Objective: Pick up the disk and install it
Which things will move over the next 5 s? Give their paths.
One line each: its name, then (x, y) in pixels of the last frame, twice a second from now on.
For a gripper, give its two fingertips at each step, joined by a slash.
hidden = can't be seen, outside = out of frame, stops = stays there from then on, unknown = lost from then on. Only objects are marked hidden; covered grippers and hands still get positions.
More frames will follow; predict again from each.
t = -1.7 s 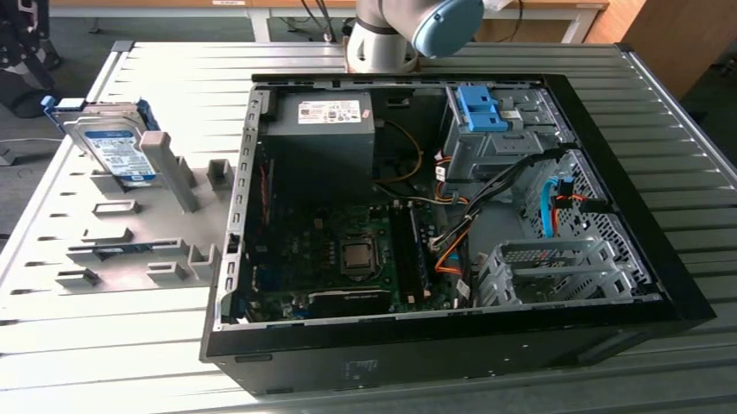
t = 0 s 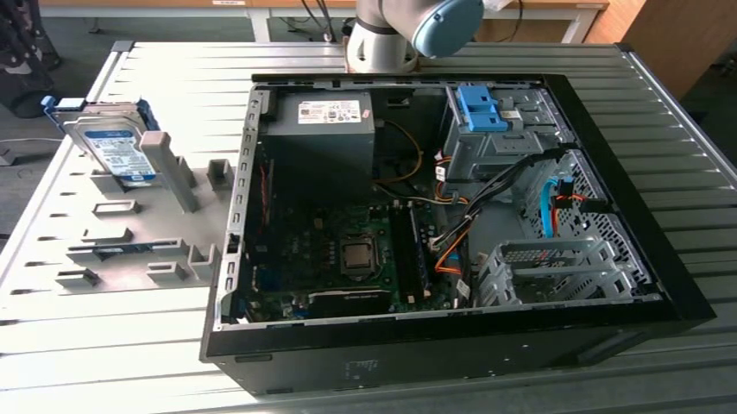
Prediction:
black robot gripper: (47, 90)/(56, 66) (47, 90)/(56, 66) (47, 90)/(57, 66) (47, 91)/(58, 66) (47, 91)/(58, 66) (48, 92)/(58, 66) (48, 92)/(58, 67) (48, 94)/(58, 69) (48, 101)/(60, 76) (49, 106)/(64, 81) (53, 111)/(68, 86)

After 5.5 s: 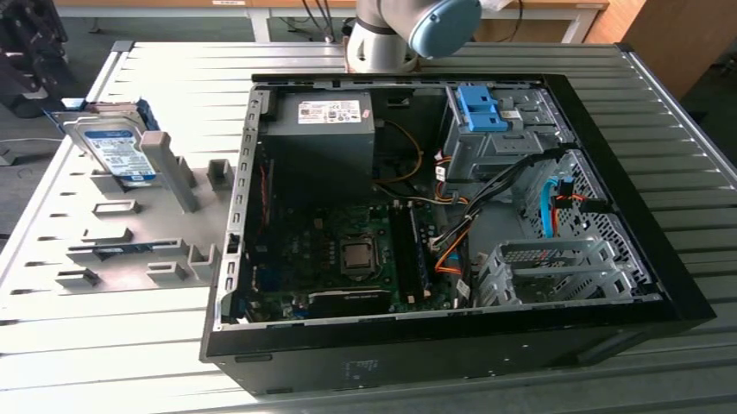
black robot gripper: (56, 116)/(73, 91) (59, 119)/(75, 93) (62, 121)/(77, 96) (64, 124)/(79, 99) (67, 127)/(81, 102) (70, 130)/(83, 105) (72, 133)/(85, 108) stops

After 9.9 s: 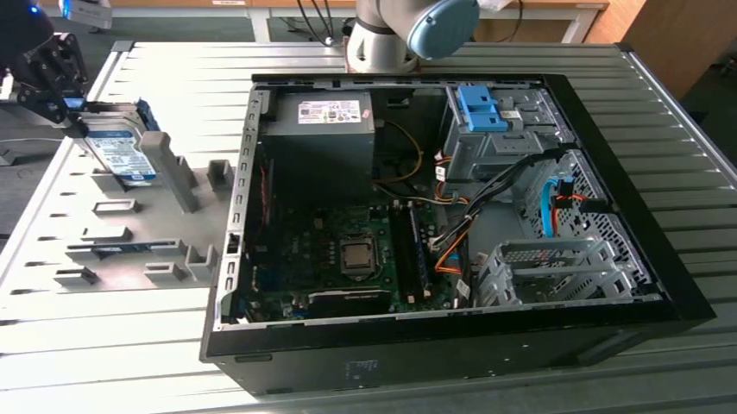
hard disk in blue caddy: (114, 145) (114, 145) (113, 143) (112, 141) (111, 141) (110, 139) (108, 136) (105, 133) (103, 129) (101, 125) (99, 122)
black robot gripper: (82, 135)/(87, 121) (82, 135)/(87, 121) (81, 133)/(87, 119) (79, 131)/(85, 117) (79, 130)/(85, 116) (77, 128)/(83, 114) (74, 125)/(80, 111) (71, 121)/(77, 107) (68, 116)/(74, 102) (65, 112)/(71, 98) (62, 108)/(69, 94)

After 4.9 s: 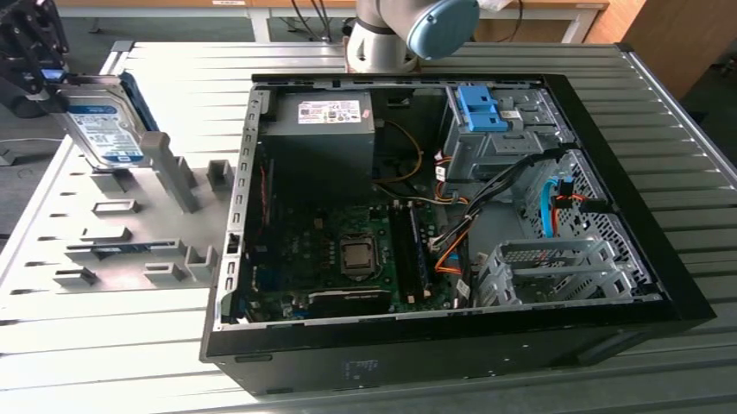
hard disk in blue caddy: (99, 122) (98, 120) (97, 119) (97, 118) (97, 118) (97, 118) (96, 118) (94, 116) (93, 113) (90, 109) (87, 105)
black robot gripper: (62, 108)/(69, 94) (61, 107)/(68, 93) (59, 105)/(66, 91) (59, 105)/(66, 91) (59, 105)/(66, 91) (59, 105)/(66, 91) (58, 104)/(65, 90) (56, 102)/(63, 88) (53, 98)/(60, 85) (50, 94)/(57, 80) (46, 89)/(53, 75)

